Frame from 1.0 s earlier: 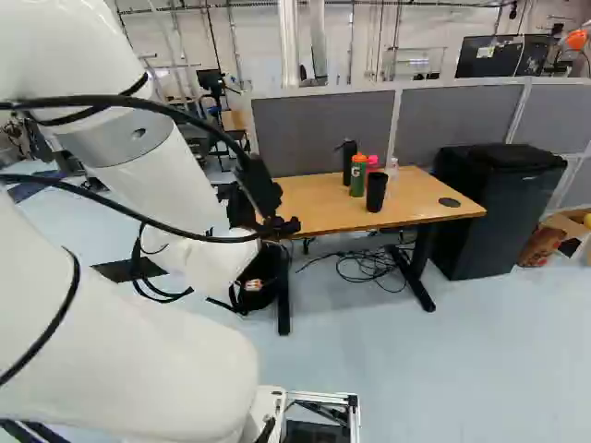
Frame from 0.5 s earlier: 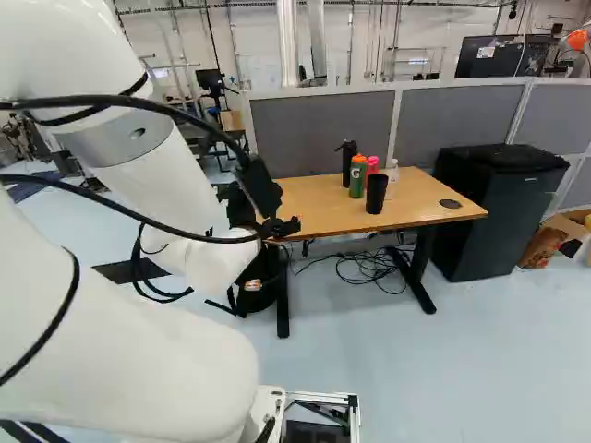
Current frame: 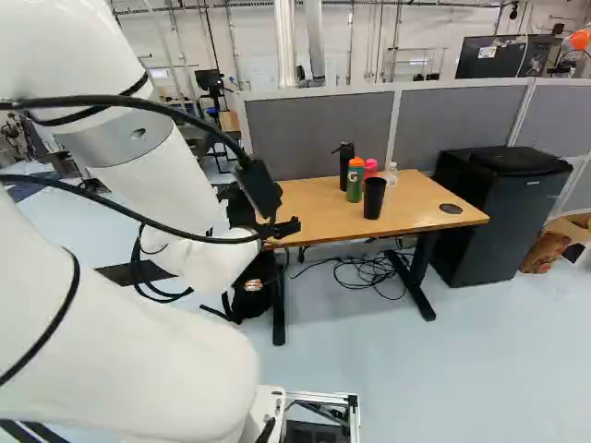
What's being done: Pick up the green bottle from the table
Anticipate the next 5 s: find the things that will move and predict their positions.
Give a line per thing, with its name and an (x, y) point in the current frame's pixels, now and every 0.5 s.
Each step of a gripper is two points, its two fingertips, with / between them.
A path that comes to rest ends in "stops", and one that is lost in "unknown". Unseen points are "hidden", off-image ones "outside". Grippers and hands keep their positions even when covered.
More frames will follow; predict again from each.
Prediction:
green bottle with orange cap: (355, 180) (348, 187) (341, 196) (334, 204) stops
black robot gripper: (299, 225)/(272, 213) (299, 225)/(272, 213) (299, 225)/(272, 213) (300, 224)/(273, 212) (305, 221)/(278, 209) (314, 223)/(289, 211) (321, 219)/(298, 207) (328, 215)/(307, 203) (334, 211)/(315, 200) (340, 207)/(321, 197) (342, 204)/(324, 195)

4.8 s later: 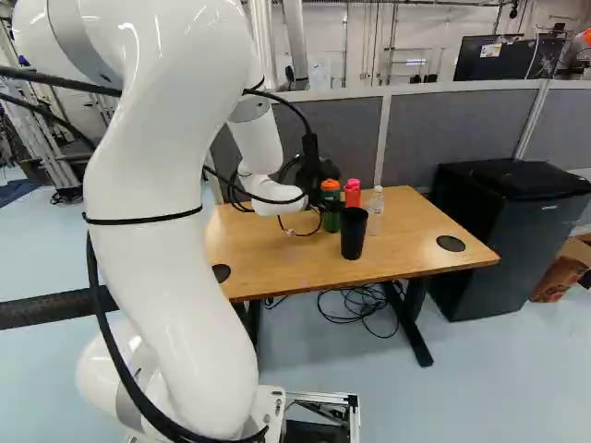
green bottle with orange cap: (331, 206) (329, 203) (326, 199) (321, 194) (315, 189) (312, 189) (307, 194) (296, 203) (288, 212) (280, 221) (275, 227)
black robot gripper: (343, 205)/(324, 196) (340, 201)/(324, 193) (337, 198)/(321, 190) (331, 193)/(315, 186) (326, 189)/(309, 182) (323, 190)/(306, 183) (318, 194)/(300, 186) (309, 202)/(290, 195) (301, 210)/(282, 203) (293, 218)/(274, 211) (288, 223)/(269, 216)

